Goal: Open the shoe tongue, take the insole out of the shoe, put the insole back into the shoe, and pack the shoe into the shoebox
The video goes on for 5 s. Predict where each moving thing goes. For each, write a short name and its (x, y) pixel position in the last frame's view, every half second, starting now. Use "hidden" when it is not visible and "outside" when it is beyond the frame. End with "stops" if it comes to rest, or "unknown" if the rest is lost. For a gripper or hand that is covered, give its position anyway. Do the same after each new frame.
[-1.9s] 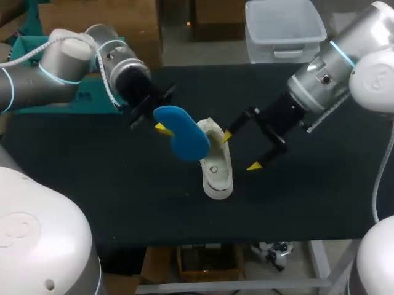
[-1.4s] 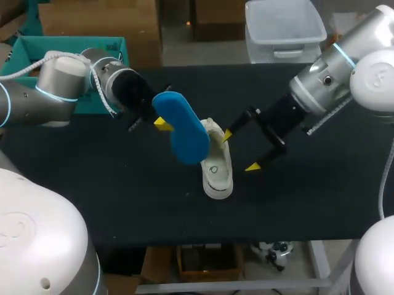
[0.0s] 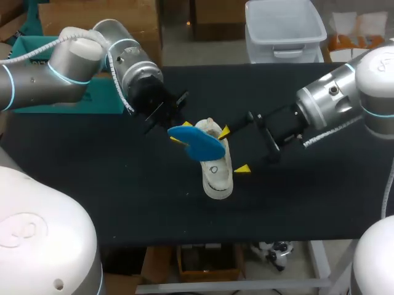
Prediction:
blue and white insole: (199, 143) (203, 150) (208, 156) (211, 160) (214, 165) (217, 169) (218, 173) (217, 176) (217, 176) (216, 174) (214, 172)
robot's left gripper: (187, 136) (191, 144) (196, 147) (198, 149) (196, 143) (185, 124) (170, 108) (168, 99) (172, 100) (166, 121) (167, 136)
robot's right gripper: (232, 155) (230, 163) (227, 163) (226, 163) (228, 164) (232, 166) (231, 169) (230, 173) (229, 173) (229, 169) (225, 167)

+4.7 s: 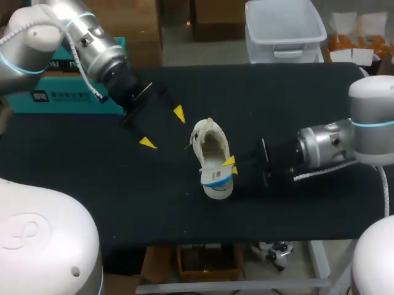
blue and white insole: (215, 173) (214, 171) (213, 173) (212, 176) (213, 171) (215, 170) (216, 168) (215, 165) (214, 166) (215, 164) (214, 162)
robot's left gripper: (167, 129) (167, 137) (174, 146) (184, 160) (192, 165) (196, 165) (200, 164) (201, 162) (202, 162) (202, 163) (199, 165)

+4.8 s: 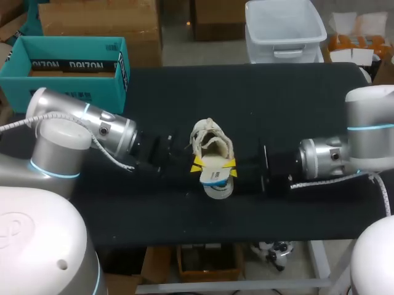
robot's left gripper: (200, 165) (201, 166) (202, 167) (200, 165) (202, 164) (203, 166) (205, 168) (204, 166) (205, 167) stops
robot's right gripper: (227, 171) (223, 168) (224, 169) (220, 164) (221, 172) (224, 173) (224, 172) (222, 166) (221, 169) (227, 174) (228, 174)

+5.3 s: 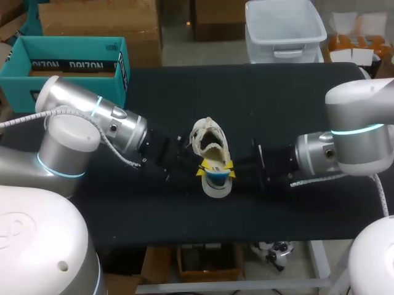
robot's left gripper: (207, 168) (204, 164) (206, 165) (207, 168) (208, 169) (206, 164) (207, 166) (208, 168) (197, 161) (182, 150) (171, 146)
robot's right gripper: (228, 172) (224, 166) (224, 174) (225, 174) (225, 173) (222, 165) (221, 170) (223, 172) (221, 173) (220, 180) (223, 179)

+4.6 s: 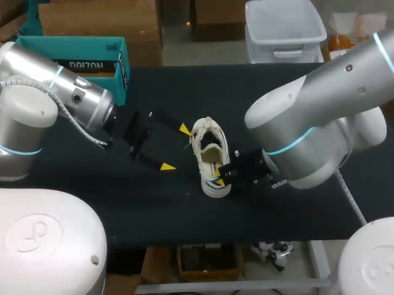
robot's left gripper: (179, 148) (170, 146) (169, 146) (167, 144) (163, 144) (162, 142) (164, 140) (161, 140) (154, 142) (151, 140) (151, 140)
robot's right gripper: (220, 180) (224, 180) (223, 177) (221, 175) (222, 179) (221, 176) (231, 168) (241, 154) (247, 145) (255, 135) (260, 133)

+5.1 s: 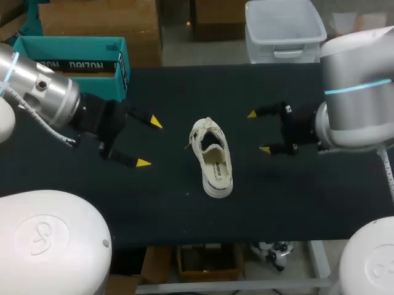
robot's left gripper: (151, 142) (152, 142) (152, 148) (164, 148) (176, 151) (179, 154) (184, 156) (189, 159) (192, 153) (194, 153) (196, 150)
robot's right gripper: (259, 133) (264, 127) (273, 118) (275, 121) (285, 119) (289, 120) (287, 113) (286, 111) (288, 111) (296, 114) (299, 114)

